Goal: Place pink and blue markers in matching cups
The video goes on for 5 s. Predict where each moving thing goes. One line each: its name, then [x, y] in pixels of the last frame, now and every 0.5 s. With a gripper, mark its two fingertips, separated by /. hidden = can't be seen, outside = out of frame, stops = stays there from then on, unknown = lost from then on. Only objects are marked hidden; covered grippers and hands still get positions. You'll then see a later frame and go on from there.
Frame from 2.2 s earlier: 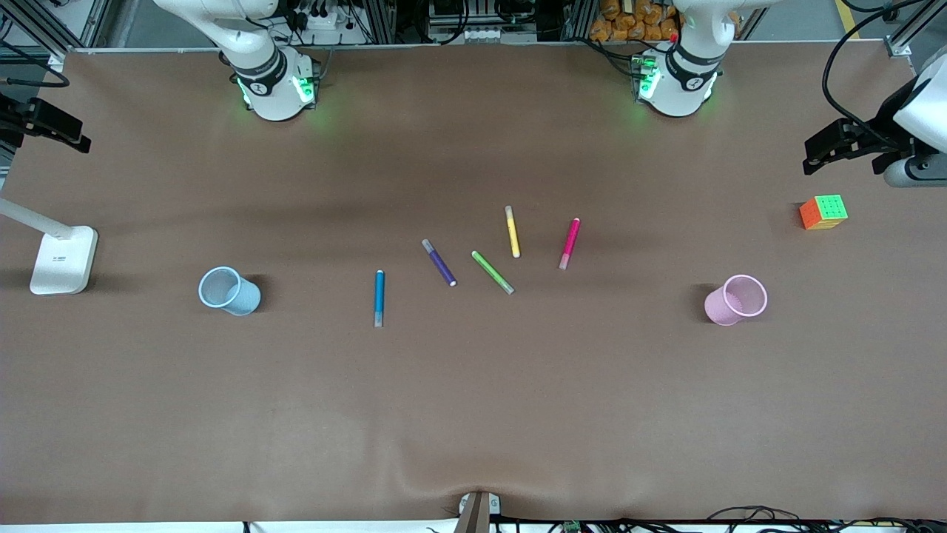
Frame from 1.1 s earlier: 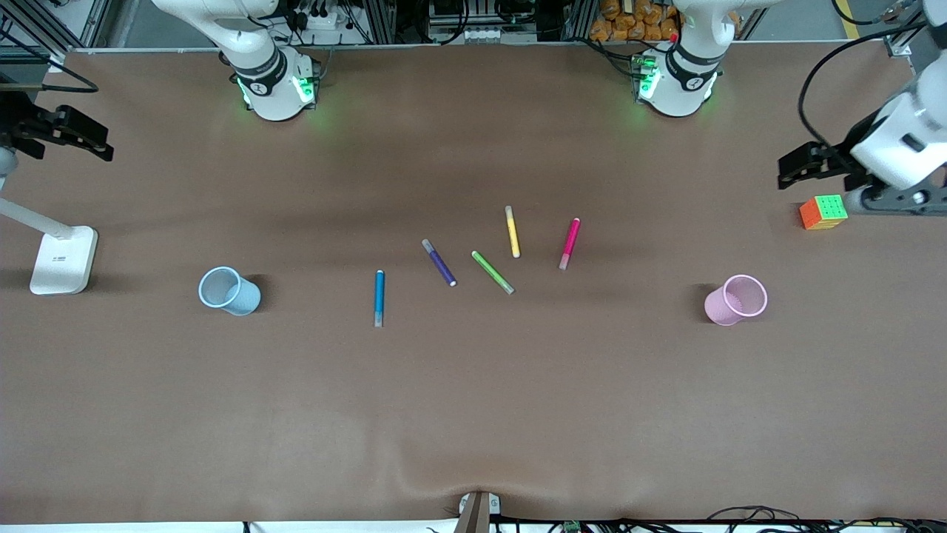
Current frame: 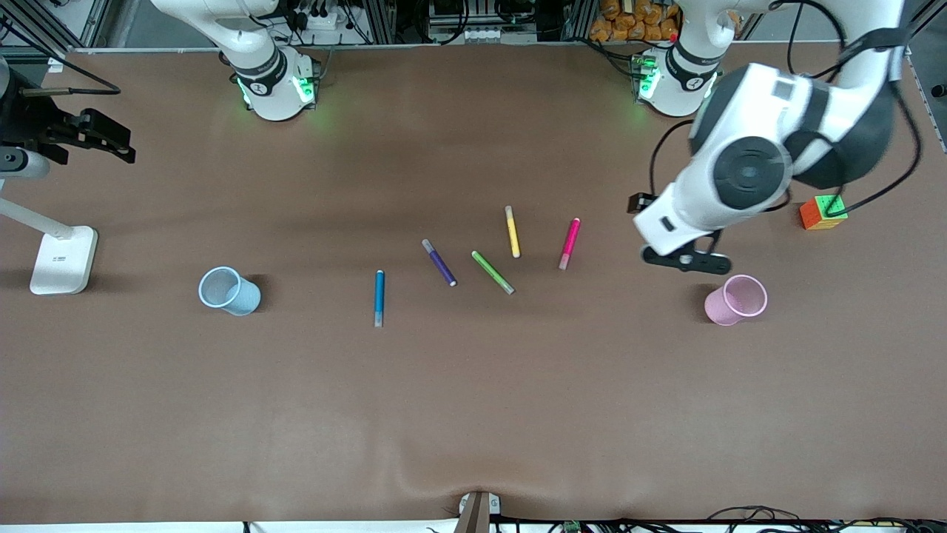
robot's left gripper: [644, 213]/[695, 220] [637, 215]/[687, 224] [634, 218]/[683, 229] [617, 212]/[664, 228] [592, 223]/[635, 241] [589, 228]/[633, 244] [572, 237]/[614, 251] [555, 248]/[595, 257] [554, 250]/[587, 257] [555, 252]/[584, 258] [557, 260]/[572, 264]
robot's right gripper: [70, 159]/[132, 157] [110, 176]/[168, 169] [174, 202]/[228, 190] [187, 202]/[240, 193] [205, 199]/[259, 195] [208, 200]/[261, 195] [215, 211]/[267, 207] [212, 212]/[264, 208] [212, 213]/[263, 209] [212, 215]/[263, 212] [219, 224]/[270, 220]

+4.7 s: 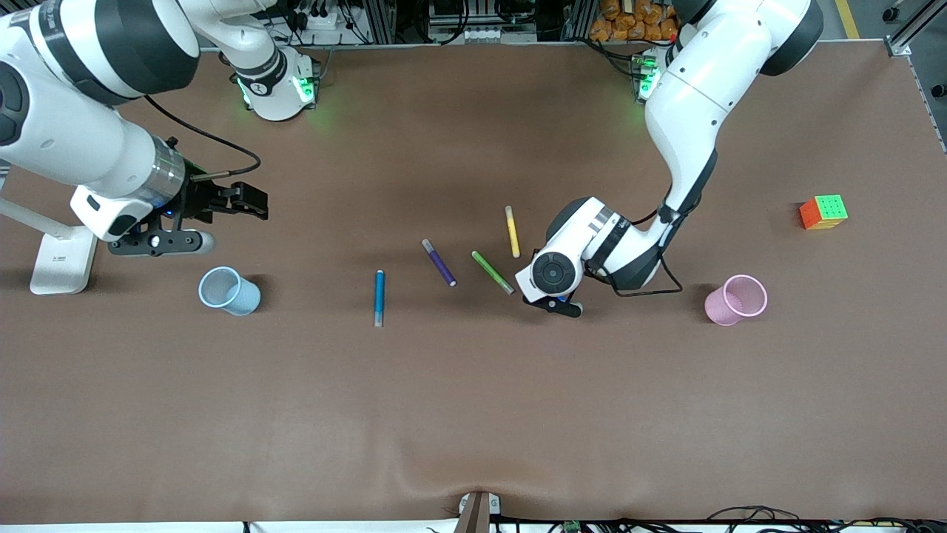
pink marker: hidden hidden hidden [704, 264] [723, 257] [754, 247] [791, 245] [810, 255] [803, 267] [795, 278] [772, 288]
blue marker: [379, 298] [379, 298] [379, 298] [379, 298] [379, 298] [379, 298] [379, 298] [377, 298] [373, 300] [348, 315] [305, 332]
robot's left gripper: [555, 257]/[579, 263] [560, 261]/[570, 264] [570, 274]/[577, 277] [686, 290]/[695, 292] [709, 283]/[720, 285] [752, 270]/[763, 273] [791, 275]/[802, 277] [813, 277]/[824, 280] [789, 282]/[798, 287] [773, 286]/[781, 293] [750, 295]/[756, 303]
robot's right gripper: [212, 217]/[264, 213] [224, 227]/[275, 223] [269, 241]/[319, 237] [319, 270]/[365, 265] [346, 295]/[388, 291] [352, 319]/[392, 309] [352, 322]/[390, 313] [356, 321]/[391, 312] [369, 317]/[375, 315] [355, 332]/[362, 329] [306, 354]/[313, 348]

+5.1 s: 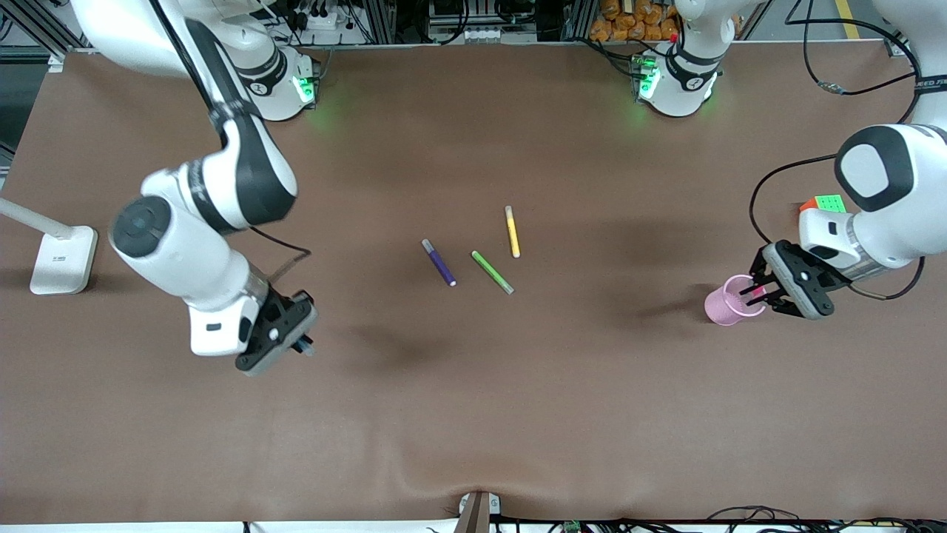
pink marker: [765, 290] [762, 296] [757, 293] [751, 290] [746, 294] [740, 302] stops
blue marker: [293, 336] [231, 310] [222, 301] [214, 292] [218, 291] [228, 294] stops
robot's left gripper: [743, 296]/[748, 304] [744, 301]/[748, 309] [731, 293]/[734, 302] [724, 288]/[727, 296] [733, 286]/[736, 294] [726, 275]/[736, 299] [758, 267]/[783, 310] [777, 271]/[817, 301] [784, 263]/[834, 278] [802, 256]/[856, 261] [821, 251]/[878, 257]
robot's right gripper: [298, 348]/[306, 341] [250, 320]/[255, 311] [221, 301]/[222, 292] [231, 294]/[230, 286] [222, 287]/[221, 279] [206, 306]/[203, 266] [175, 312]/[180, 267] [121, 290]/[146, 249] [96, 270]/[139, 238] [92, 221]/[148, 213] [59, 197]/[114, 204]

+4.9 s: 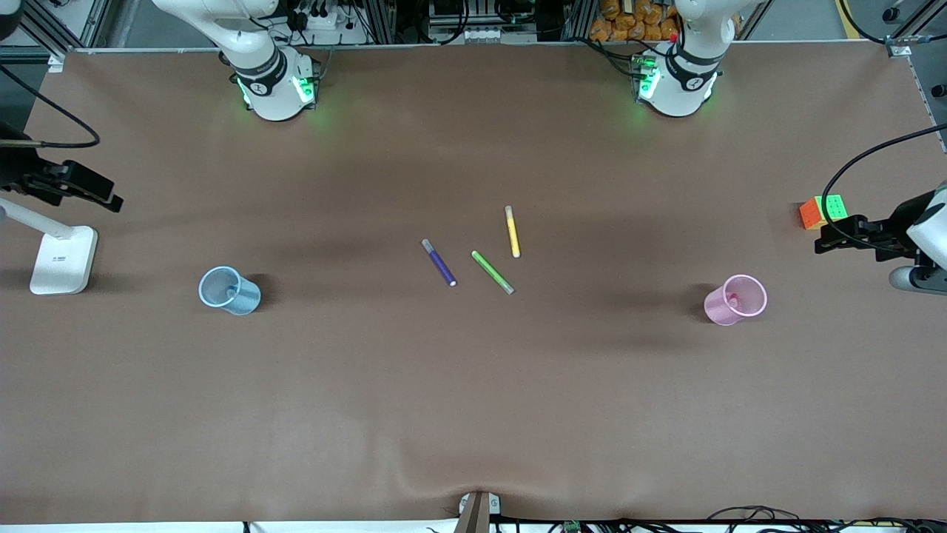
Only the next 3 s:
robot's left gripper: [819, 251]/[876, 257] [833, 250]/[892, 250] [822, 222]/[885, 219] [802, 184]/[866, 181] [800, 171]/[862, 166] [823, 179]/[885, 174] [822, 180]/[884, 175]
robot's right gripper: [64, 201]/[119, 207] [44, 179]/[98, 189] [47, 183]/[104, 186] [49, 184]/[107, 187] [58, 186]/[116, 187] stops

